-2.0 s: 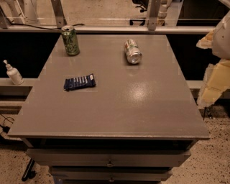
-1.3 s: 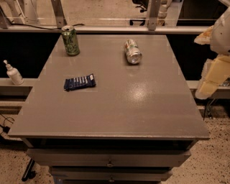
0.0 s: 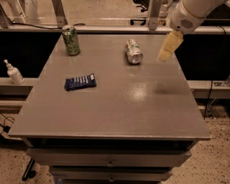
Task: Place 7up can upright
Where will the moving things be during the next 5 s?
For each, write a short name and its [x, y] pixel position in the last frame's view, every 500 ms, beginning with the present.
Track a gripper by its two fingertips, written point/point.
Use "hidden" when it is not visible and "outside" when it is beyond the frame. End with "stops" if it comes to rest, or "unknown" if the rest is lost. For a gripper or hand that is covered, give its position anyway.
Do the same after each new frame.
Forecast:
silver and green 7up can: [133, 51] [133, 51] [133, 51] [133, 51] [133, 51] [133, 51] [133, 51] [133, 51] [133, 51] [133, 49] [133, 43]
robot gripper with yellow fingers: [160, 61]/[168, 23] [148, 58]/[160, 22] [148, 57]/[160, 22] [139, 54]/[158, 26] [130, 51]/[156, 29] [122, 49]/[154, 33] [118, 48]/[152, 36] [117, 50]/[148, 39] [122, 52]/[139, 47] [124, 49]/[138, 44] [122, 42]/[137, 37]

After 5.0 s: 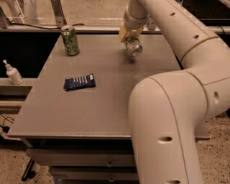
silver and green 7up can: [133, 43] [134, 38] [133, 36] [131, 36] [130, 35] [131, 35] [132, 36] [135, 37] [138, 38] [137, 38] [141, 40]
robot gripper with yellow fingers: [122, 42]/[137, 37] [123, 35]/[137, 31] [121, 32]/[134, 27] [119, 29]/[130, 23] [119, 29]/[129, 21] [120, 29]/[129, 21] [122, 29]/[131, 22] [125, 32]/[134, 22] [128, 34]/[137, 22] [127, 35]/[133, 22] [131, 39]/[136, 24]

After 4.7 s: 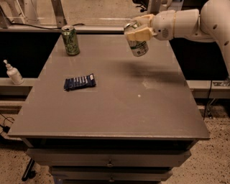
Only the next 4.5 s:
silver and green 7up can: [136, 38] [143, 41] [149, 47] [154, 53] [156, 56] [159, 57] [162, 59] [164, 61] stops
robot gripper with yellow fingers: [126, 36]/[132, 22] [134, 40]/[138, 25] [142, 46]/[145, 30] [148, 51]/[151, 36] [152, 53]/[154, 39] [155, 54]/[157, 40] [159, 58]/[160, 39] [165, 65]/[163, 36] [173, 61]/[170, 26] [178, 56]/[175, 16]

